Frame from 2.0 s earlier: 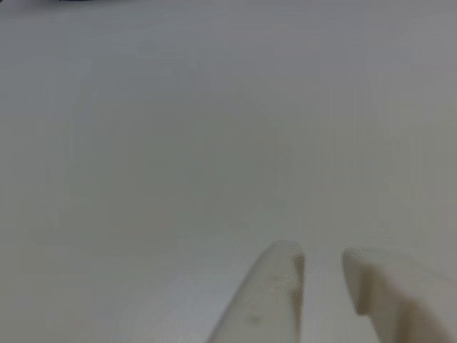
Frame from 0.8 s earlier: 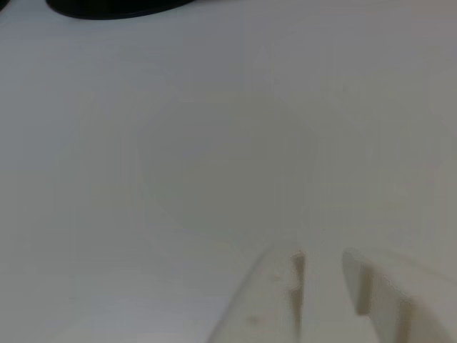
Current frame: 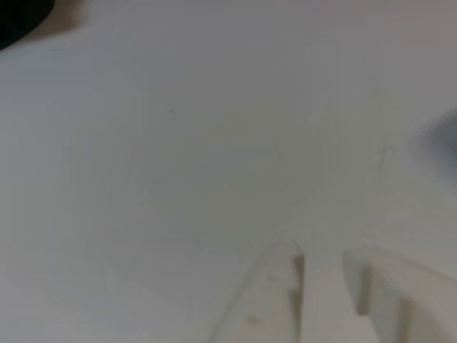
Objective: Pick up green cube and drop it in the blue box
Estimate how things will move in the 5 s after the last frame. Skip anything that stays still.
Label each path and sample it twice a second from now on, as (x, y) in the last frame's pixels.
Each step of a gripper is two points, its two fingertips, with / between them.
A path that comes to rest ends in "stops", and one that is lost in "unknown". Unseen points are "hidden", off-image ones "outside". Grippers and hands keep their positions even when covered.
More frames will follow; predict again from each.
green cube: hidden hidden (403, 227) (317, 231) (309, 214) (352, 306) (361, 311) (358, 156) (403, 205) (429, 220) (426, 206)
white robot gripper: (293, 247)/(350, 254) (293, 247)/(350, 254) (293, 247)/(350, 254) (293, 247)/(350, 254) (293, 247)/(350, 254) (293, 247)/(350, 254) (293, 247)/(350, 254) (293, 247)/(350, 254) (293, 247)/(350, 254) (293, 247)/(350, 254) (293, 247)/(371, 254)

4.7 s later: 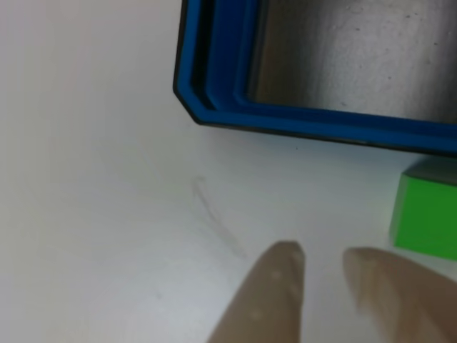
green cube: (433, 217) (422, 199) (410, 182) (398, 164) (340, 188) (400, 159) (415, 197) (403, 209) stops
white robot gripper: (293, 247)/(350, 254) (293, 247)/(386, 254) (293, 247)/(421, 254) (293, 247)/(456, 254) stops

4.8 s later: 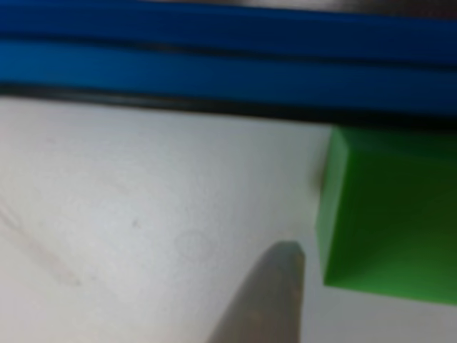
green cube: (404, 212) (400, 212) (395, 212) (393, 212) (393, 212) (393, 211) (389, 207) stops
white robot gripper: (293, 247)/(456, 254) (293, 247)/(456, 252) (293, 247)/(456, 251) (293, 247)/(456, 250) (293, 247)/(456, 250) (293, 247)/(456, 250) (293, 247)/(446, 248) (293, 247)/(444, 248) stops

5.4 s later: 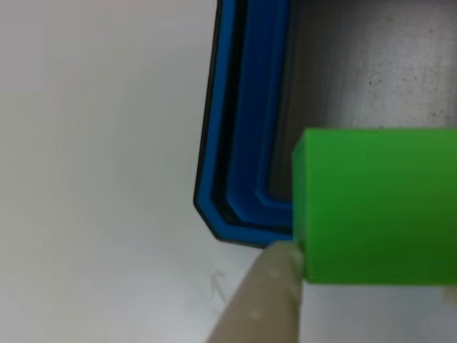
green cube: (388, 206) (388, 206) (388, 207) (381, 224) (362, 268) (341, 294) (314, 248) (287, 202) (256, 124) (247, 84) (271, 57)
white robot gripper: (293, 247)/(441, 248) (293, 247)/(440, 248) (293, 247)/(439, 248) (293, 247)/(442, 249) (293, 247)/(451, 252) (293, 247)/(456, 254) (293, 247)/(456, 254) (293, 247)/(456, 254) (293, 247)/(452, 249) (293, 247)/(385, 251) (293, 247)/(354, 254)

